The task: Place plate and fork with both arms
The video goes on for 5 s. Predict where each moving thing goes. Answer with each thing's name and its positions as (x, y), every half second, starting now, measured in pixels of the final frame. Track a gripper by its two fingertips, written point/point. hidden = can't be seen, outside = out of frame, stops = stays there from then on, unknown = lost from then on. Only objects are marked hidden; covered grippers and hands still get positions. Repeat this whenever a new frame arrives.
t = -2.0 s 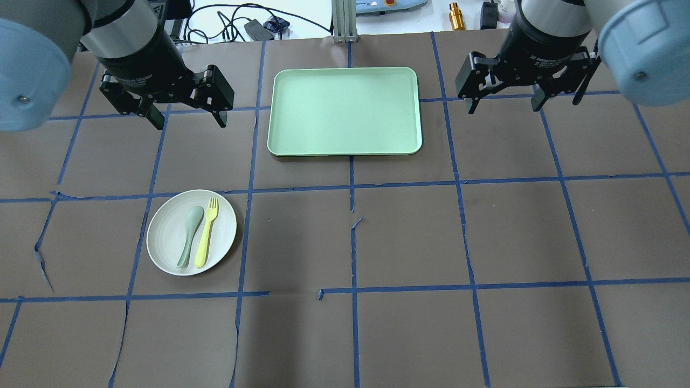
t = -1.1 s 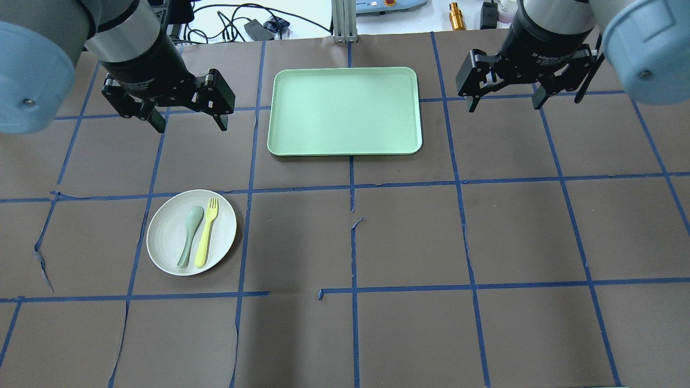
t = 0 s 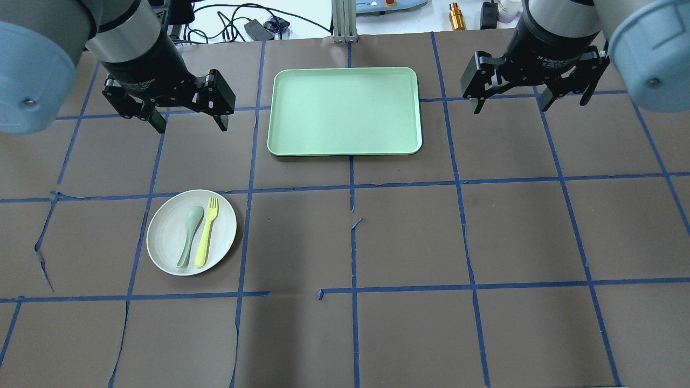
white round plate: (192, 232) (192, 232) (192, 232) (192, 232) (192, 232) (192, 232) (191, 231) (190, 214) (184, 185) (209, 155) (245, 127)
yellow plastic fork: (206, 232) (206, 232) (206, 232) (206, 232) (206, 232) (206, 232) (206, 230) (205, 214) (202, 184) (226, 154) (261, 127)
pale green spoon: (191, 234) (191, 234) (191, 234) (191, 234) (191, 234) (191, 234) (190, 233) (190, 217) (186, 190) (211, 160) (246, 132)
robot's left gripper: (167, 129)/(224, 126) (167, 135)/(222, 133) (138, 171)/(186, 168) (127, 207)/(167, 205) (129, 233)/(162, 230) (144, 239)/(160, 237) (153, 235)/(156, 235) (149, 222)/(152, 221) (143, 196)/(145, 195) (170, 164)/(172, 163) (214, 125)/(216, 124)

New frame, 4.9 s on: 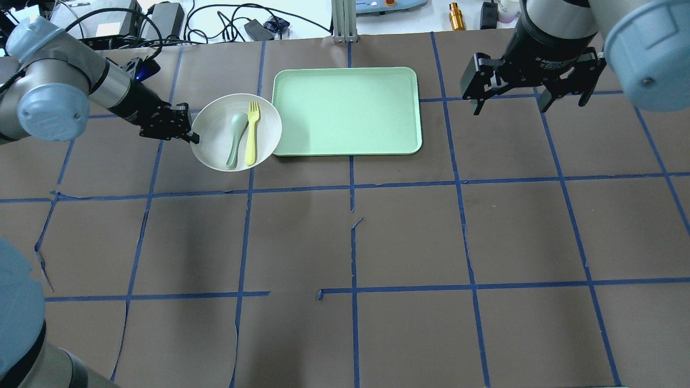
white round plate: (236, 133) (293, 97) (319, 95) (341, 96) (347, 97) stops
yellow plastic fork: (252, 133) (305, 98) (330, 96) (351, 97) (357, 98) stops
pale green spoon: (237, 138) (292, 103) (317, 100) (338, 101) (344, 102) stops
robot's left gripper: (207, 131)/(209, 130) (254, 104)/(256, 103) (295, 97)/(296, 97) (309, 103)/(310, 102) (309, 105)/(312, 104) (292, 102)/(315, 91) (245, 107)/(277, 94) (189, 117)/(231, 108) (173, 103)/(222, 96) (188, 106)/(241, 102) (184, 115)/(238, 112)

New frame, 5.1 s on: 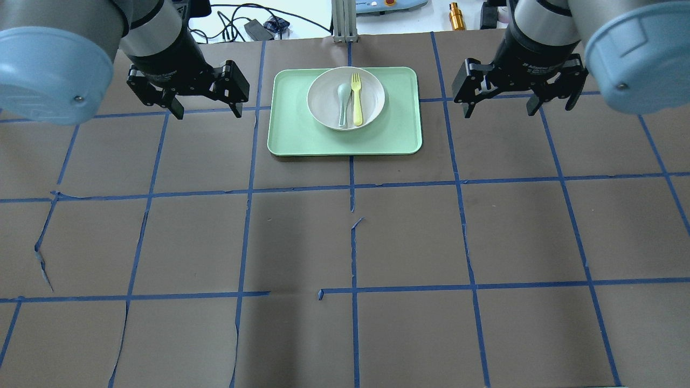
yellow plastic fork: (357, 99) (357, 99) (357, 99) (357, 99) (357, 99) (357, 99) (358, 99) (359, 97) (367, 95) (388, 91) (399, 98)
robot's left gripper: (184, 115)/(238, 113) (184, 116)/(237, 114) (186, 124)/(239, 122) stops
robot's right gripper: (469, 111)/(527, 110) (418, 85)/(465, 81) (377, 81)/(416, 79) (359, 96)/(392, 96) (359, 102)/(378, 101) (353, 104)/(371, 103) (355, 109)/(370, 108) (359, 109)/(367, 109) (360, 98)/(368, 98) (380, 96)/(388, 96) (401, 109)/(409, 108)

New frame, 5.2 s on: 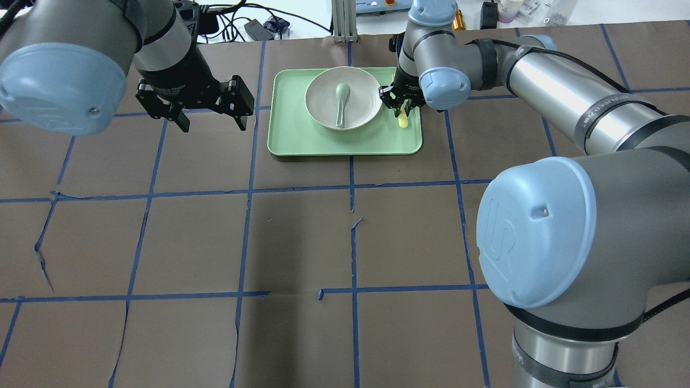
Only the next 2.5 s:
robot's right gripper: (400, 112)/(408, 112) (397, 114)/(412, 114) (396, 98)/(433, 96) (430, 97)/(480, 95) (442, 107)/(497, 105) (447, 109)/(503, 107)

